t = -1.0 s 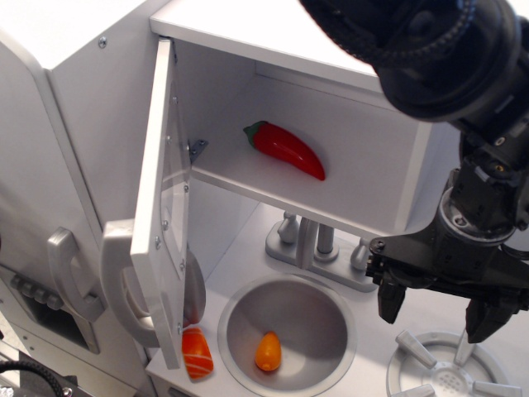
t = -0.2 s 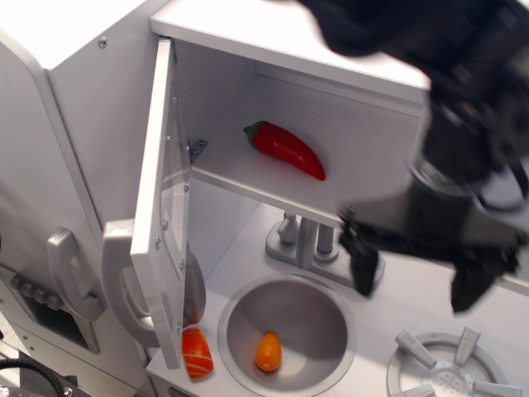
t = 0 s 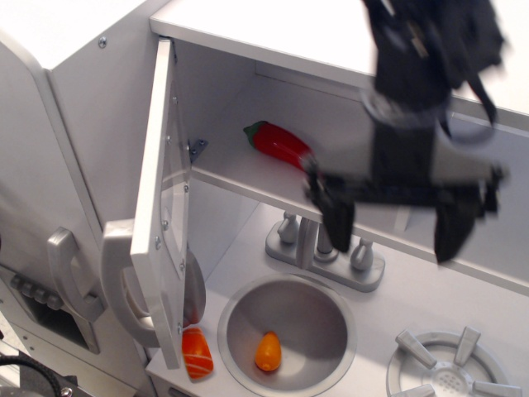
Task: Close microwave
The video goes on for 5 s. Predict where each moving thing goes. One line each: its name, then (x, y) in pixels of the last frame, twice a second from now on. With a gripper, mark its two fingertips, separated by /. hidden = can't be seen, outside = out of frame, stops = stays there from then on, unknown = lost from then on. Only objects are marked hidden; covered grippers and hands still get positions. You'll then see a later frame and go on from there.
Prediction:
white microwave door: (162, 210) (162, 210) (162, 210) (162, 210) (162, 210) (233, 199) (274, 170) (274, 170) (274, 170) (279, 161) (288, 147)
black robot gripper: (342, 252)/(443, 263) (221, 177)/(317, 182) (99, 101)/(192, 100) (90, 133)/(179, 133) (131, 169)/(219, 169) (223, 192)/(312, 187) (319, 172)/(415, 161) (256, 209)/(360, 210) (166, 227)/(255, 232) (205, 214)/(288, 217) (248, 188)/(326, 186)

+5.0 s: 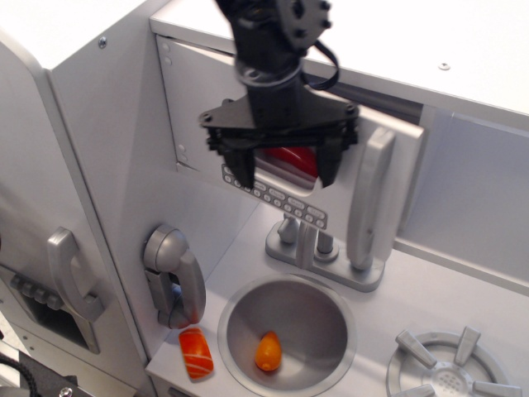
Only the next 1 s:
white microwave door: (288, 147) (291, 141) (293, 137)
black robot gripper: (248, 188)/(326, 186) (264, 186)/(341, 182) (266, 197)/(343, 195)

